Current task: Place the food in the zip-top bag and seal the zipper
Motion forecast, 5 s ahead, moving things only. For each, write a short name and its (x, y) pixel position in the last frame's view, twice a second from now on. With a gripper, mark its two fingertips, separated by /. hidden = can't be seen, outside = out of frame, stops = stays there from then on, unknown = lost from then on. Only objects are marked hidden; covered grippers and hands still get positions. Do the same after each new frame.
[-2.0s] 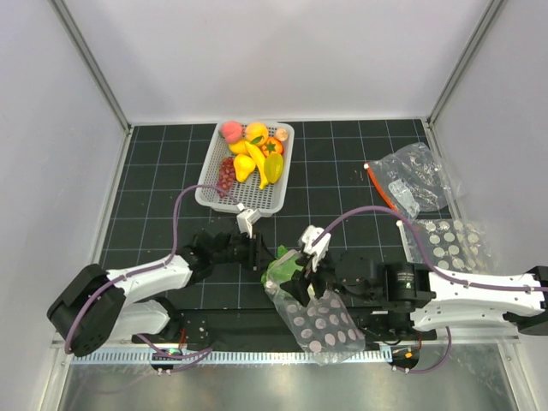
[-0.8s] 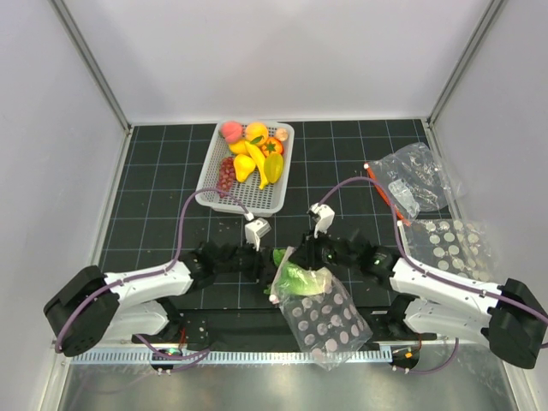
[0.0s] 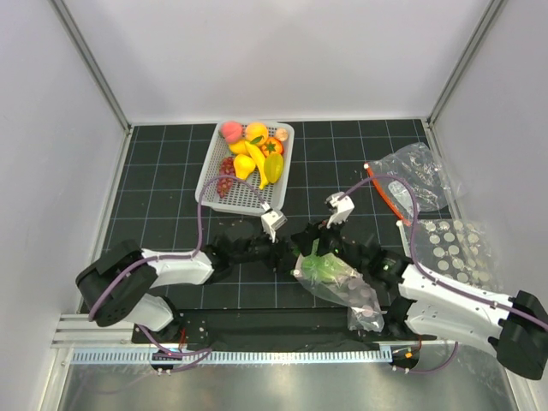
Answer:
polka-dot zip-top bag: (341, 286) (339, 286) (341, 284) (337, 278) (335, 266) (334, 267) (334, 272) (331, 269) stops
green lettuce: (324, 267) (323, 266) (320, 267) (302, 257) (303, 260) (302, 260) (298, 259) (293, 265) (291, 272) (291, 276) (292, 277)
robot's left gripper: (293, 251)/(303, 262) (287, 251)/(298, 263) (287, 257)/(299, 270) (286, 245)/(298, 261) (289, 251)/(301, 266) (276, 235)/(293, 256) (249, 232)/(275, 243) (250, 230)/(273, 245) (263, 246)/(278, 265) (264, 245)/(277, 264) (272, 254)/(277, 262)
robot's right gripper: (293, 236)/(311, 229) (300, 234)/(322, 230) (308, 238)/(309, 238) (292, 230)/(292, 230) (282, 241)/(282, 241) (286, 234)/(286, 234) (286, 236)/(289, 235) (281, 245)/(281, 245) (280, 253)/(280, 253) (279, 256)/(279, 256) (278, 260)/(278, 260)

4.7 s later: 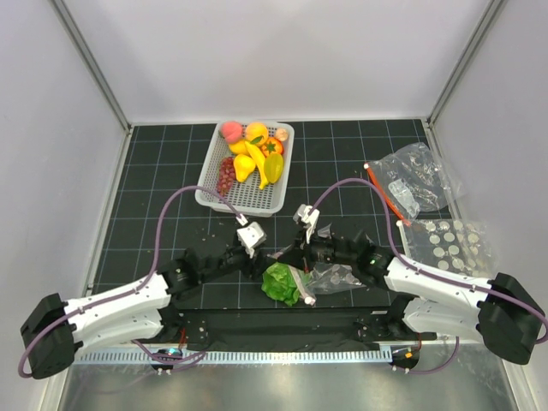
polka-dot zip-top bag: (329, 267) (330, 266) (330, 257) (332, 255) (307, 226) (293, 231) (276, 241) (296, 241) (291, 240) (291, 228) (302, 232)
green lettuce: (291, 277) (292, 277) (289, 274) (289, 267) (292, 252) (286, 255) (279, 252) (300, 253) (293, 246) (294, 235) (312, 235)
robot's left gripper: (267, 245)/(276, 259) (276, 259)/(277, 259) (274, 257)/(274, 257) (273, 257)/(273, 257) (276, 263)/(276, 263) (285, 263)/(285, 263) (303, 234)/(303, 234) (318, 227)/(318, 227) (326, 224)/(326, 224) (320, 206)/(320, 206) (321, 210)/(321, 210)
robot's right gripper: (278, 258)/(278, 258) (277, 262)/(279, 258) (280, 275)/(291, 258) (277, 296)/(282, 284) (289, 267)/(294, 261) (294, 258)/(300, 252) (292, 246)/(301, 238) (311, 243)/(311, 243) (306, 236)/(307, 235) (304, 223)/(308, 221) (319, 222)/(331, 214)

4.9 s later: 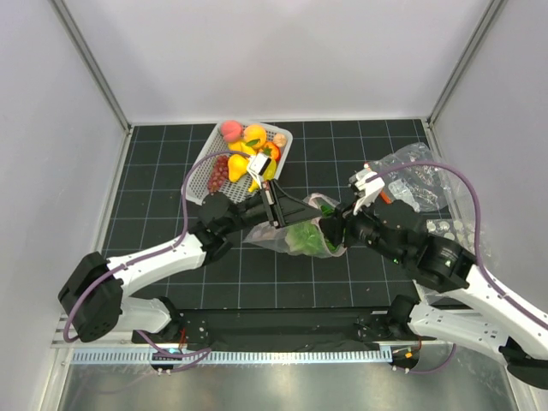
polka-dot zip-top bag: (301, 231) (305, 238) (310, 243) (341, 226) (323, 227) (315, 214) (316, 214) (319, 212) (314, 212) (315, 212) (324, 206)
green lettuce: (312, 235) (316, 241) (318, 245) (340, 228) (318, 226) (310, 213) (310, 213) (309, 214) (306, 215) (308, 214) (315, 211)
robot's left gripper: (321, 211)/(321, 211) (322, 214)/(322, 214) (322, 218)/(322, 218) (310, 181)/(314, 182) (263, 222)/(286, 233) (265, 208)/(287, 215) (282, 219)/(287, 220) (286, 219)/(286, 219) (281, 217)/(281, 217) (284, 215)/(284, 215) (307, 178)/(307, 178)
robot's right gripper: (316, 221)/(327, 214) (334, 215)/(351, 205) (323, 216)/(337, 207) (355, 194)/(355, 194) (327, 205)/(327, 205) (317, 196)/(317, 196) (314, 197)/(314, 197) (304, 196)/(318, 195) (311, 201)/(327, 198) (316, 201)/(316, 201) (339, 183)/(340, 183)

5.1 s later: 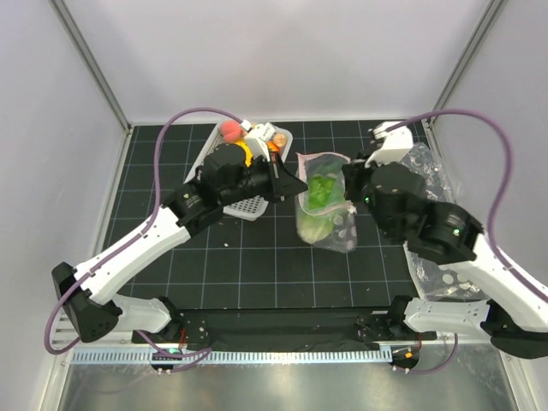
polka-dot zip-top bag: (326, 204) (290, 217) (333, 202) (318, 208) (318, 208) (318, 207) (320, 207) (320, 206) (320, 206) (319, 207) (314, 210)
green lettuce: (318, 210) (278, 222) (348, 217) (332, 207) (336, 210) (336, 213) (336, 213) (336, 213) (336, 213) (336, 215) (333, 217)
yellow-green starfruit: hidden hidden hidden (266, 172) (266, 172) (266, 172) (266, 172) (266, 171) (260, 184) (254, 192) (252, 194)
robot's left gripper: (307, 186)/(307, 186) (303, 186)/(303, 186) (306, 192)/(306, 192) (285, 211)/(286, 211) (274, 203)/(280, 204) (229, 186)/(258, 187) (229, 167)/(256, 163) (241, 151)/(258, 148) (248, 152)/(255, 151) (239, 127)/(246, 126) (250, 137)/(256, 136)
robot's right gripper: (346, 166)/(346, 166) (327, 187)/(327, 187) (334, 178)/(334, 178) (305, 205)/(316, 201) (316, 197)/(316, 197) (320, 197)/(321, 197) (329, 195)/(330, 195) (327, 194)/(328, 194) (326, 194)/(327, 194) (323, 195)/(323, 195) (309, 201)/(309, 201)

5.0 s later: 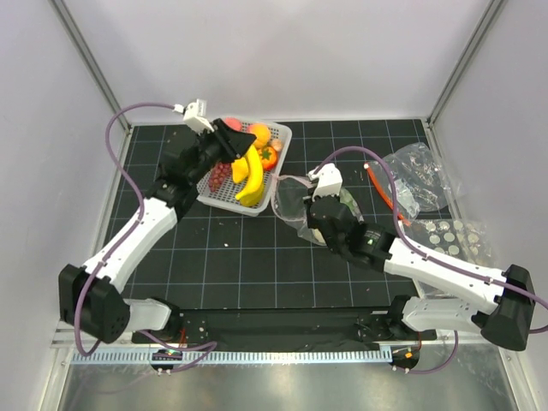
polka-dot zip-top bag: (315, 210) (299, 223) (290, 244) (303, 236) (313, 240) (306, 224) (326, 213) (320, 213) stops
green lettuce: (334, 217) (304, 234) (290, 254) (304, 246) (313, 249) (308, 234) (328, 225) (320, 227) (320, 232) stops
yellow banana: (253, 174) (298, 183) (299, 202) (292, 222) (297, 222) (304, 212) (323, 195) (318, 197) (314, 203) stops
robot's left gripper: (248, 137)/(254, 135) (307, 154)/(308, 160) (311, 177)/(310, 188) (311, 200)/(311, 208) (309, 199)/(312, 224) (299, 176)/(312, 198) (242, 136)/(272, 137) (242, 158)/(270, 162) (237, 197)/(263, 202) (240, 204)/(262, 207) (245, 200)/(264, 204)
robot's right gripper: (310, 200)/(311, 200) (300, 210)/(300, 210) (300, 209)/(300, 209) (306, 211)/(306, 211) (310, 209)/(310, 209) (318, 200)/(318, 200) (339, 190)/(340, 190) (330, 190)/(331, 190) (332, 193)/(332, 193) stops

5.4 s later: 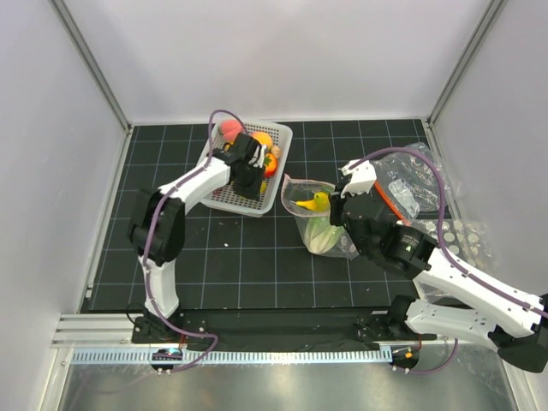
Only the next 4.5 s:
polka-dot zip-top bag: (319, 217) (319, 217) (319, 217) (319, 217) (319, 217) (319, 217) (319, 218) (319, 218) (317, 219) (306, 227)
green lettuce: (323, 231) (323, 231) (323, 231) (323, 231) (323, 231) (323, 231) (323, 231) (323, 231) (321, 232) (308, 241)
yellow banana: (315, 203) (315, 203) (315, 203) (315, 203) (315, 203) (315, 203) (314, 204) (314, 204) (311, 205) (296, 213)
yellow-green starfruit: (255, 187) (252, 187) (249, 187) (251, 187) (258, 185) (257, 191) (257, 191) (255, 190) (252, 175) (271, 174)
robot's left gripper: (253, 198)/(259, 199) (238, 180)/(264, 185) (232, 188)/(257, 194) (239, 193)/(256, 197) (253, 185)/(255, 185) (239, 180)/(264, 183) (243, 188)/(268, 188) (250, 193)/(267, 195) (247, 171)/(265, 171) (262, 172)/(277, 175)
robot's right gripper: (331, 195)/(331, 195) (331, 195)/(331, 195) (331, 195)/(331, 195) (329, 196)/(329, 196) (329, 196)/(329, 196) (329, 196)/(329, 196) (328, 196)/(328, 196) (328, 196)/(328, 196) (326, 197)/(327, 197) (315, 200)/(316, 200)

